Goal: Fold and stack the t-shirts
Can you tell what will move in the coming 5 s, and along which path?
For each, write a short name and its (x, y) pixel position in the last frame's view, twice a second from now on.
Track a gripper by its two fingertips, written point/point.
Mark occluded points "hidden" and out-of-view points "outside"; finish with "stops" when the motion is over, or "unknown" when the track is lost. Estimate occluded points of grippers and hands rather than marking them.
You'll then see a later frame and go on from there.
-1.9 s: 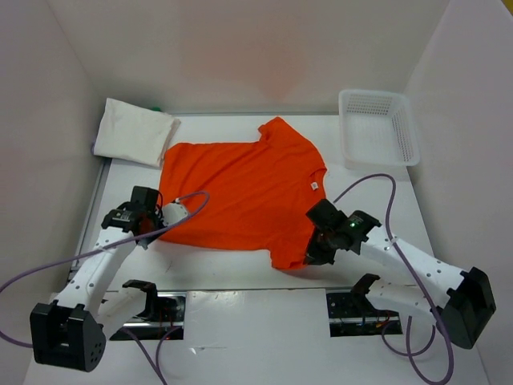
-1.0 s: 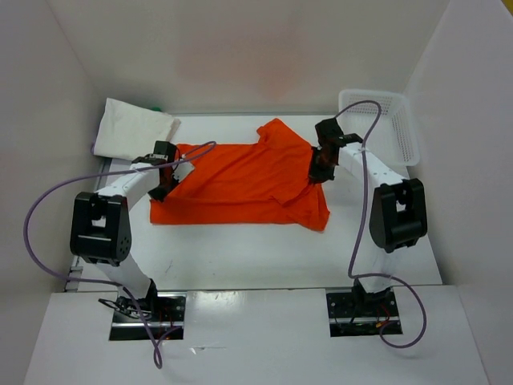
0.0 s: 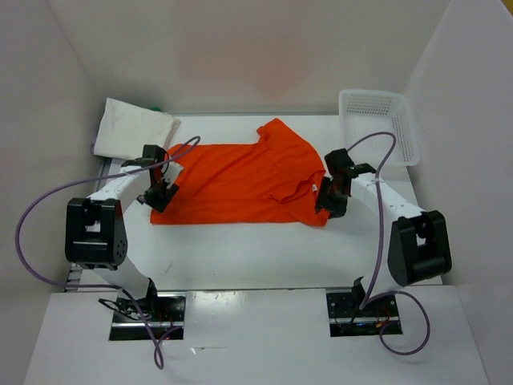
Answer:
robot's left gripper: (144, 203)/(159, 212) (154, 216)/(163, 220) (158, 217)/(158, 217) (142, 214)/(155, 221) (139, 178)/(156, 190) (255, 179)/(260, 197) (271, 191)/(275, 208) (276, 202)/(277, 210) (277, 200)/(278, 205) (265, 184)/(267, 188) (246, 166)/(258, 182)
robot's right gripper: (317, 212)/(328, 216) (315, 222)/(322, 225) (335, 213)/(335, 213) (327, 216)/(334, 220) (330, 210)/(330, 210) (309, 212)/(309, 212) (307, 217)/(307, 217) (306, 217)/(306, 217) (306, 217)/(306, 217) (306, 217)/(306, 217) (311, 213)/(317, 217)

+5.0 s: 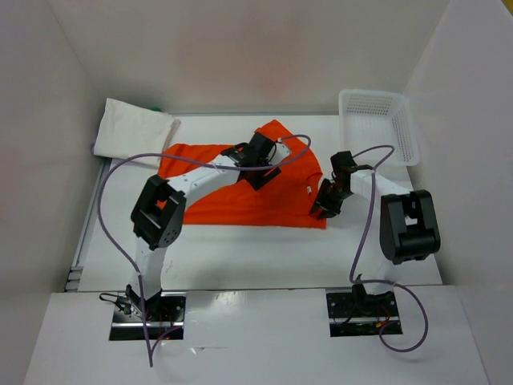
orange t-shirt: (242, 181) (242, 181) (242, 181) (242, 189) (238, 207) (232, 221) stops
robot's left gripper: (246, 166)/(258, 182) (143, 200)/(162, 211) (138, 215)/(157, 221) (151, 216)/(151, 216) (132, 243)/(132, 243) (104, 244)/(122, 259) (99, 171)/(121, 181) (120, 179)/(141, 184) (123, 182)/(143, 185) (142, 186)/(156, 188) (160, 191)/(160, 191)
robot's right gripper: (311, 213)/(317, 217) (318, 222)/(329, 230) (315, 222)/(325, 230) (324, 223)/(324, 223) (327, 242)/(327, 242) (316, 251)/(327, 254) (288, 163)/(290, 163) (266, 149)/(279, 151) (262, 149)/(262, 149) (260, 157)/(260, 157) (259, 154)/(259, 154)

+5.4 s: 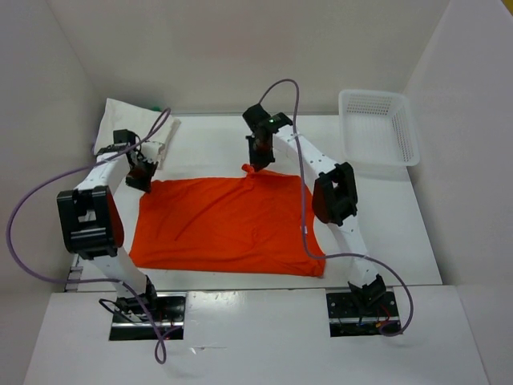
robot's left gripper: (150, 191)/(150, 191) (148, 222)/(157, 229) (137, 202)/(142, 204) (152, 212)/(157, 215) (152, 221)/(155, 223) (150, 208)/(159, 213) (157, 220)/(159, 221) (146, 200)/(146, 200) (133, 170)/(133, 170) (129, 204)/(129, 204) (130, 209)/(130, 209)
robot's right gripper: (257, 170)/(257, 170) (277, 209)/(277, 209) (272, 206)/(272, 206) (272, 209)/(272, 209) (272, 209)/(272, 209) (274, 214)/(274, 214) (274, 214)/(274, 214) (289, 198)/(289, 198) (304, 158)/(304, 158) (299, 222)/(299, 222) (298, 223)/(298, 223)

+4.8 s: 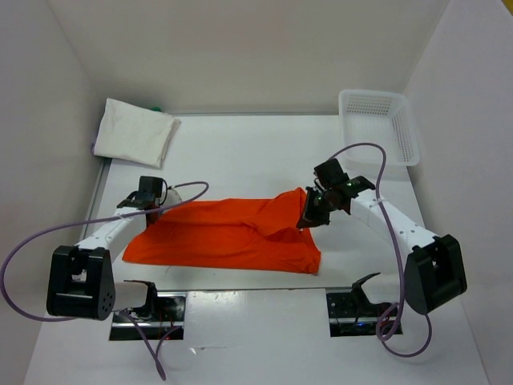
robot's left gripper: (131, 217)/(131, 217) (129, 206)/(129, 206) (131, 188)/(131, 188) (135, 167)/(135, 167) (132, 194)/(132, 194) (129, 216)/(130, 216) (120, 185)/(132, 202) (229, 204)/(230, 223) (248, 233)/(247, 252) (249, 233)/(249, 252) (254, 231)/(254, 252)
robot's right gripper: (297, 226)/(297, 226) (296, 225)/(296, 225) (293, 241)/(293, 241) (295, 176)/(295, 176) (300, 218)/(300, 218) (291, 244)/(291, 244) (288, 249)/(297, 253) (285, 251)/(295, 255) (278, 254)/(290, 260) (282, 253)/(282, 253) (282, 226)/(282, 226)

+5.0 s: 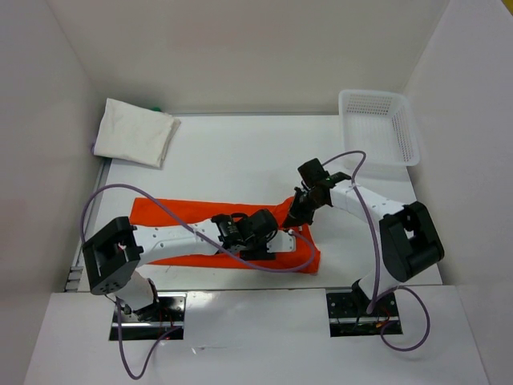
robot's left gripper: (254, 231)/(254, 252) (258, 237)/(258, 256) (260, 240)/(260, 247) (254, 238)/(254, 238) (249, 244)/(249, 244) (245, 239)/(244, 258) (204, 196)/(213, 218) (161, 202)/(176, 217) (156, 200)/(171, 215) (126, 196)/(144, 208) (118, 197)/(137, 208)
robot's right gripper: (283, 226)/(283, 226) (282, 221)/(282, 221) (281, 220)/(281, 220) (282, 223)/(282, 223) (284, 251)/(284, 251) (282, 257)/(289, 260) (293, 213)/(303, 220) (298, 212)/(298, 212) (307, 201)/(312, 205) (312, 198)/(323, 206) (306, 248)/(322, 258)

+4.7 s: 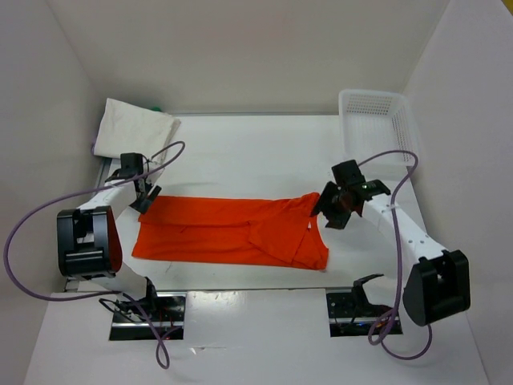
orange t-shirt: (232, 231) (232, 231) (228, 217) (223, 203) (218, 189) (217, 188) (217, 188) (219, 188) (223, 190) (237, 196) (248, 201)
robot's left gripper: (120, 197)/(139, 209) (119, 194)/(138, 205) (110, 198)/(129, 206) (96, 217)/(116, 223) (126, 206)/(143, 218) (140, 213)/(156, 224) (137, 219)/(155, 229) (137, 219)/(156, 230) (140, 215)/(159, 226) (181, 197)/(194, 216) (209, 230)/(204, 256)
robot's right gripper: (312, 216)/(325, 225) (307, 252)/(322, 262) (313, 262)/(313, 262) (294, 196)/(294, 196) (275, 144)/(288, 145) (274, 125)/(302, 127) (215, 250)/(223, 249) (191, 262)/(204, 264) (218, 259)/(218, 259) (275, 275)/(281, 277) (274, 273)/(287, 276)

